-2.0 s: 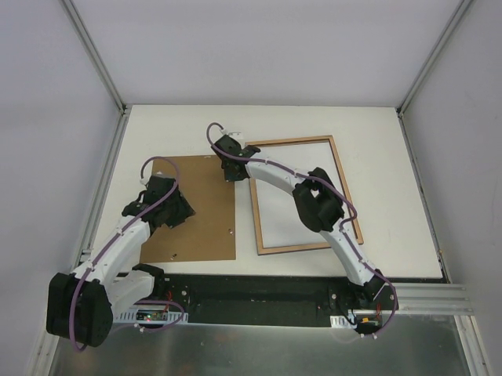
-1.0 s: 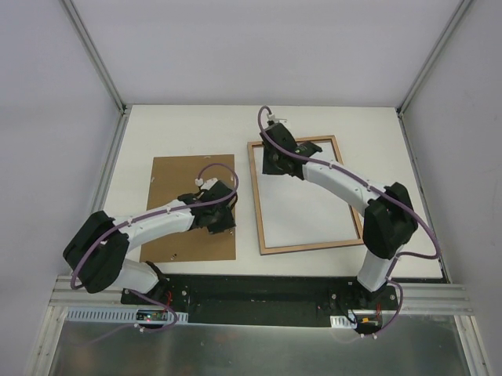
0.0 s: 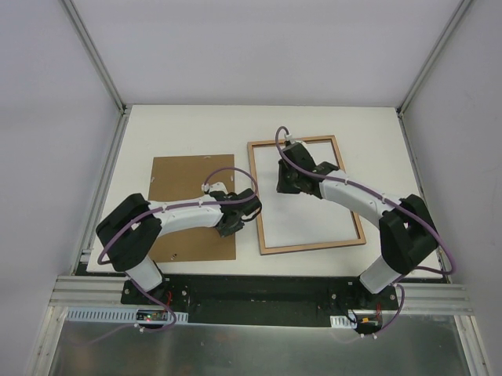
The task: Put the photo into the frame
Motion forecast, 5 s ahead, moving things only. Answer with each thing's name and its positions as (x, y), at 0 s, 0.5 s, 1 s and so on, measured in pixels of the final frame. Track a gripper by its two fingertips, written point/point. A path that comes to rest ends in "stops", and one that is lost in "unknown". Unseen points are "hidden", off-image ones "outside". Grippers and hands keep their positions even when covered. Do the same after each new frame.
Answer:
brown backing board: (191, 207) (192, 206) (192, 206) (194, 206) (198, 205) (207, 203) (214, 202) (218, 202) stops
robot's left gripper: (227, 230)/(231, 229) (229, 229)/(232, 228) (233, 228)/(233, 228) (233, 227)/(233, 227) (239, 223)/(239, 223) (249, 218)/(249, 218) (260, 213)/(260, 213) (264, 211)/(269, 210) (226, 210)/(235, 206) (200, 218)/(210, 212) (173, 223)/(182, 213)
robot's right gripper: (278, 188)/(282, 188) (279, 188)/(283, 188) (280, 188)/(284, 188) (281, 191)/(285, 191) (281, 190)/(285, 191) (281, 191)/(285, 191) (292, 195)/(296, 196) (286, 205)/(293, 205) (270, 209)/(283, 210) (260, 214)/(273, 216) (257, 215)/(269, 217)

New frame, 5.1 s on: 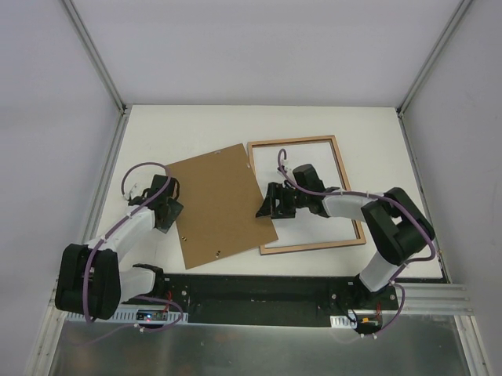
brown backing board: (219, 202) (218, 201) (219, 197) (220, 192) (240, 175) (273, 156) (344, 132) (344, 135) (333, 138) (305, 159) (277, 187)
wooden picture frame: (301, 193) (301, 193) (301, 193) (301, 193) (301, 193) (301, 193) (301, 193) (301, 193) (290, 195) (273, 197) (263, 197)
robot's left gripper: (169, 223)/(177, 213) (174, 213)/(180, 202) (174, 207)/(180, 196) (178, 206)/(184, 195) (178, 209)/(188, 195) (178, 195)/(188, 183) (229, 189)/(241, 184) (252, 198)/(261, 196) (250, 198)/(252, 197) (216, 198)/(218, 198) (212, 198)/(214, 198)
robot's right gripper: (256, 215)/(269, 217) (253, 216)/(265, 218) (245, 209)/(252, 213) (237, 202)/(241, 204) (243, 205)/(243, 205) (287, 174)/(287, 174) (350, 161)/(350, 161) (351, 160)/(351, 160) (350, 161)/(350, 161) (317, 179)/(317, 179) (297, 205)/(297, 205)

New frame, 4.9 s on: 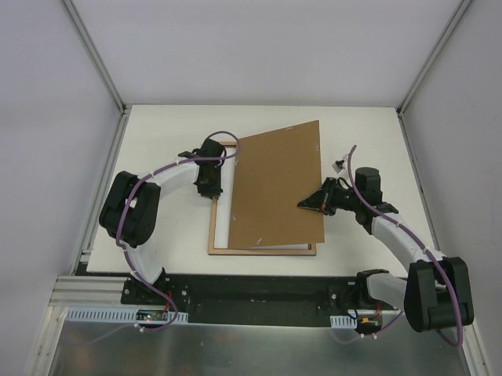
brown backing board: (278, 186) (276, 188) (274, 187) (273, 186) (265, 189) (259, 189) (255, 190) (258, 194) stops
robot's left gripper: (212, 198)/(214, 198) (211, 201)/(216, 201) (202, 196)/(209, 195) (201, 203)/(204, 203) (205, 204)/(207, 204) (205, 205)/(207, 204) (203, 204)/(204, 204) (205, 204)/(206, 204) (205, 204)/(207, 204) (206, 206)/(208, 205) (205, 213)/(213, 211)
robot's right gripper: (298, 204)/(298, 204) (295, 204)/(295, 204) (294, 203)/(294, 203) (294, 202)/(294, 202) (287, 206)/(287, 206) (280, 206)/(280, 206) (277, 205)/(277, 206) (280, 210)/(291, 214) (291, 200)/(307, 205) (295, 199)/(313, 202) (300, 221)/(319, 222)

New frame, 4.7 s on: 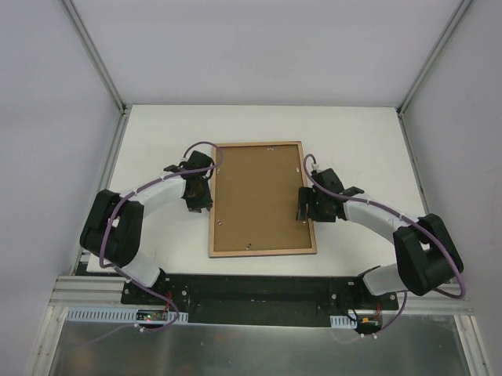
robot's left gripper: (203, 210)/(208, 209) (209, 224)/(217, 223) (203, 229)/(212, 226) (201, 234)/(211, 230) (201, 234)/(211, 230) (200, 235)/(210, 231) (199, 235)/(209, 231) (200, 234)/(210, 231) (200, 234)/(210, 231) (199, 235)/(210, 230) (197, 227)/(212, 222)
robot's right gripper: (298, 217)/(316, 219) (301, 222)/(320, 224) (301, 222)/(320, 224) (307, 212)/(327, 217) (302, 209)/(322, 213) (301, 213)/(321, 216) (299, 217)/(319, 219) (301, 220)/(313, 221) (307, 219)/(312, 220) stops

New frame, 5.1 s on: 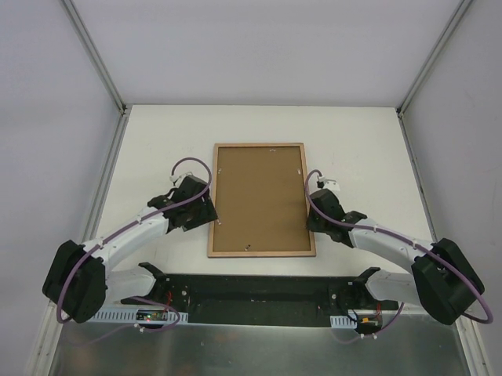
robot's left gripper: (199, 223)/(215, 217) (203, 225)/(219, 222) (207, 224)/(223, 220) (211, 223)/(224, 221) (211, 223)/(220, 222) (210, 224)/(217, 224) (209, 230)/(219, 230) (208, 229)/(215, 229) (207, 226)/(214, 225) (204, 224)/(215, 223) (203, 222)/(215, 222)

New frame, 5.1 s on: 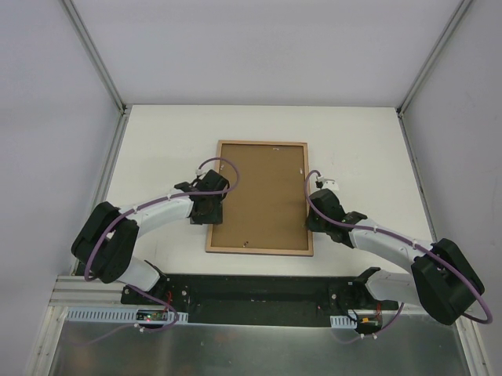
robot's left gripper: (203, 221)/(215, 221) (205, 217)/(216, 216) (210, 216)/(214, 216) (208, 216)/(212, 215) (204, 215)/(212, 214) (203, 176)/(218, 175) (207, 169)/(220, 168) (210, 166)/(222, 165) (210, 167)/(220, 166) (214, 167)/(217, 167) (213, 167)/(215, 167)

